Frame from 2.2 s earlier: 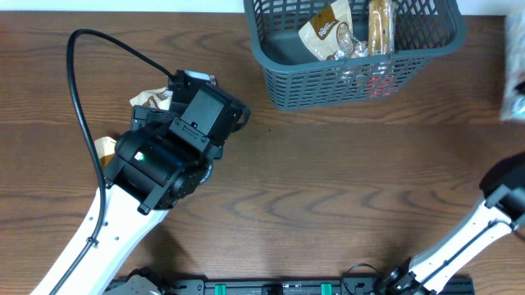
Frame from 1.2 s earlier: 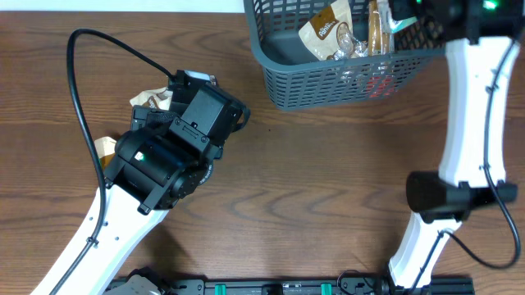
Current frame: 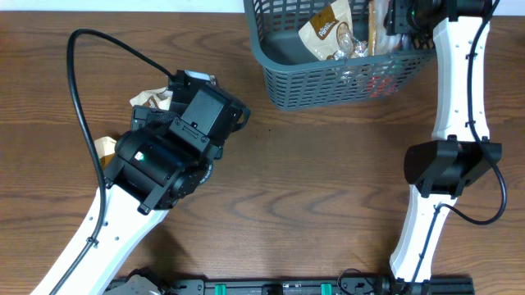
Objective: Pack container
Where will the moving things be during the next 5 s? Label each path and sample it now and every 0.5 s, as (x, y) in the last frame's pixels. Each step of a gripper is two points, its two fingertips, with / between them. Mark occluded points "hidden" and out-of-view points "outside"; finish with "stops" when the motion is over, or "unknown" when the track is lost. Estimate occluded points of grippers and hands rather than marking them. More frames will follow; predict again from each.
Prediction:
colorful tissue multipack: (386, 22) (358, 24) stops
robot's left gripper: (147, 116)/(201, 124) (148, 115)/(201, 124) (108, 125)/(165, 106) (81, 154)/(104, 103) (87, 154)/(110, 104) (97, 147)/(103, 95) (123, 147)/(122, 105) (127, 147)/(126, 105) (124, 153)/(124, 111) stops
robot's right gripper: (388, 23)/(422, 22) (375, 10)/(418, 9) outside outside (490, 42)/outside (460, 65)/(504, 87) (460, 65)/(504, 87) (462, 58)/(506, 80) (495, 47)/outside outside (523, 89)/outside

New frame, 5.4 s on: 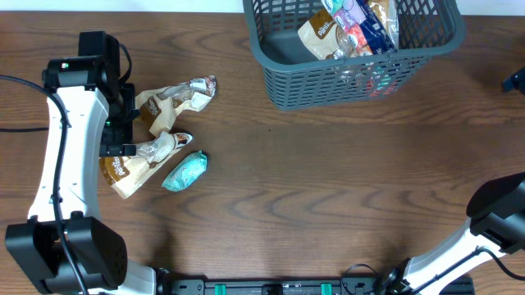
beige and brown snack pouch: (144, 163) (144, 163) (144, 163) (145, 164) (148, 165) (148, 165) (147, 165) (147, 166) (146, 166) (144, 72) (248, 15)
small teal packet: (185, 171) (185, 171) (185, 171) (185, 171) (185, 171) (185, 171) (187, 177) (188, 183) stops
robot's left gripper: (123, 153)/(125, 111) (151, 161)/(149, 127) (154, 173)/(153, 142) (143, 179)/(148, 144) (149, 184)/(150, 148) (146, 178)/(144, 142) (152, 178)/(150, 144) (156, 161)/(156, 160) (150, 164)/(150, 163) (142, 64)/(142, 63) outside

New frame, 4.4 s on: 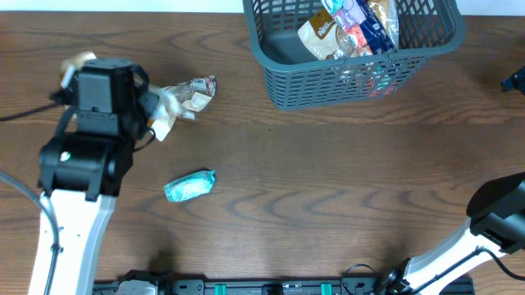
beige and brown snack pouch: (121, 87) (238, 15) (289, 18) (296, 31) (294, 40) (287, 45) stops
robot's left gripper: (135, 90)/(135, 90) outside outside (305, 15)/(306, 15) (285, 22)/(303, 15) (278, 22)/(305, 12) (176, 93)/(217, 84) (167, 152)/(189, 113) (175, 176)/(170, 132) (188, 195)/(186, 156) (191, 203)/(193, 166)

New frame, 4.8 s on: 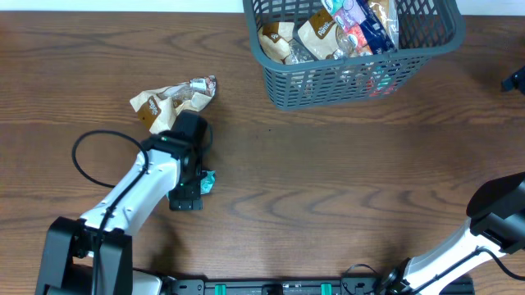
small teal packet: (189, 186) (190, 188) (190, 185) hidden hidden hidden (294, 8) (296, 8) hidden hidden (289, 57)
robot's left gripper: (190, 203)/(192, 166) (195, 195)/(197, 159) (200, 179)/(200, 177) (187, 154)/(188, 152) outside outside (295, 8)/(299, 6) (289, 15)/(304, 6) (286, 16)/(307, 2) (182, 17)/outside (149, 74)/(177, 31)

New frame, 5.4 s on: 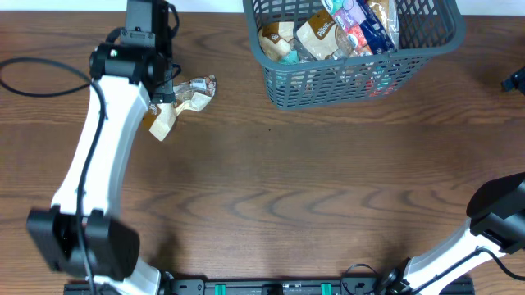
crumpled beige and brown snack pouch: (172, 103) (172, 103) (172, 103) (172, 103) (172, 103) (174, 106) (176, 110) (178, 113) (178, 88) (179, 64) (237, 18)
robot's left gripper: (158, 88)/(156, 43) (174, 105)/(159, 69) (180, 121)/(165, 89) (169, 127)/(158, 94) (191, 110)/(183, 76) (191, 120)/(184, 88) (185, 125)/(177, 94) (183, 114)/(182, 110) (188, 120)/(188, 118) (167, 57)/(169, 55) outside

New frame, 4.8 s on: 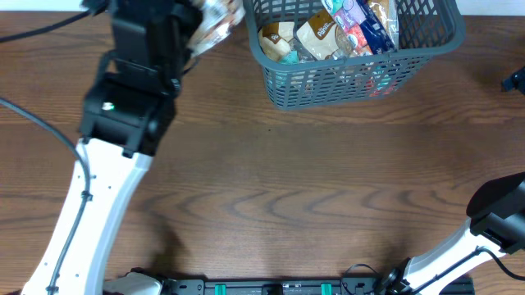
crumpled beige and brown snack pouch: (194, 16) (302, 20) (318, 37) (319, 44) (320, 48) stops
robot's left gripper: outside outside (304, 9)/(306, 8) (287, 15)/(298, 7) (285, 11)/(300, 1) outside (71, 89)/(112, 72) (19, 207)/(70, 190) (10, 245)/(79, 223) (10, 245)/(80, 223) (45, 213)/(113, 202)

